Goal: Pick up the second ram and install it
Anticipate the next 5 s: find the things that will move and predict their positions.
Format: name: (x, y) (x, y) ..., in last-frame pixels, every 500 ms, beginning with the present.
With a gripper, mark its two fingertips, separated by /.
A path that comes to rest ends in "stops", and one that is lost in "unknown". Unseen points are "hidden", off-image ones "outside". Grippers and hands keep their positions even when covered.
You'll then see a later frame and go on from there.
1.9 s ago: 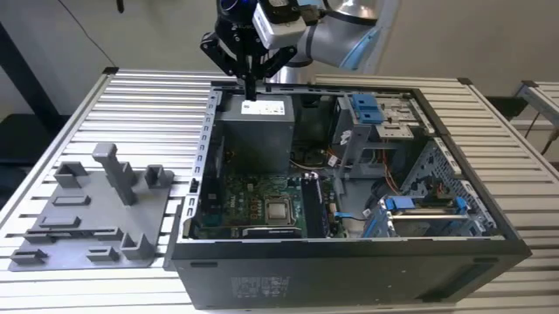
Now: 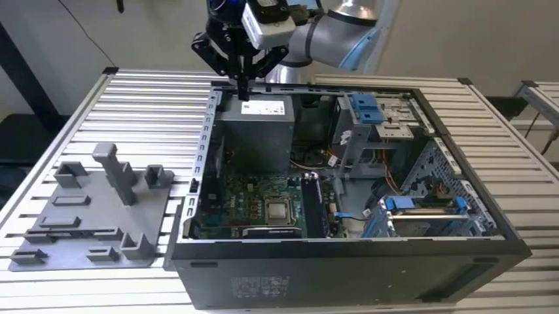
gripper: (244, 97)/(243, 97) (239, 97)/(239, 97) (234, 97)/(233, 97) (227, 97)/(227, 97) (223, 97)/(223, 97) (219, 97)/(218, 97) (214, 97)/(213, 97) stops

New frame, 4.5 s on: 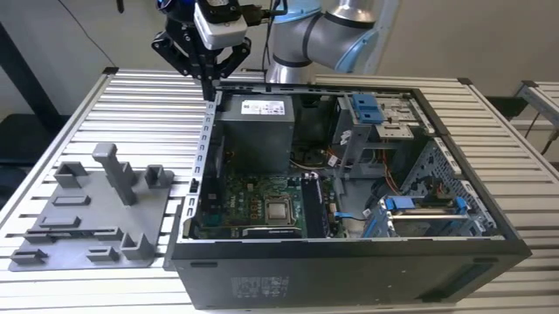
gripper: (210, 97)/(210, 97) (209, 97)/(209, 97) (207, 97)/(206, 97) (200, 97)/(200, 97) (192, 97)/(191, 97) (183, 97)/(182, 97) (171, 97)/(171, 97) (159, 97)/(159, 97) (148, 97)/(148, 96) (136, 97)/(136, 97) (124, 97)/(123, 97)

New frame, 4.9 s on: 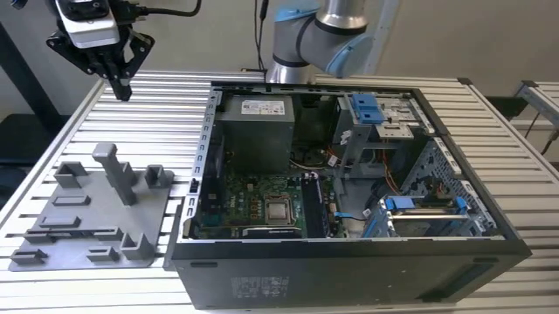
gripper: (126, 97)/(126, 97) (114, 97)/(114, 97) (100, 97)/(100, 97) (87, 97)/(86, 97) (77, 97)/(77, 97) (73, 98)/(72, 98) (67, 98)/(67, 98) (65, 99)/(65, 99) (64, 99)/(63, 99) (59, 102)/(59, 102) (55, 107)/(55, 107)

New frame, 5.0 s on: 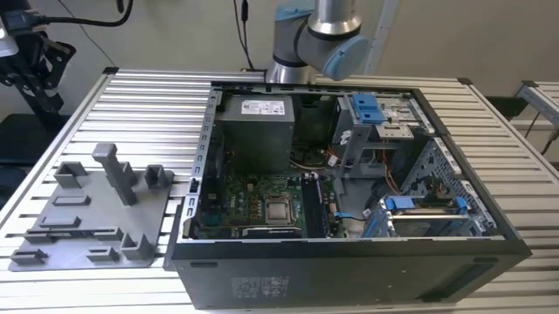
gripper: (55, 107)/(55, 107) (52, 112)/(51, 112) (47, 119)/(46, 119) (42, 125)/(41, 125) (37, 132)/(36, 132) (32, 139)/(32, 139) (28, 145)/(27, 145) (25, 149)/(24, 149) stops

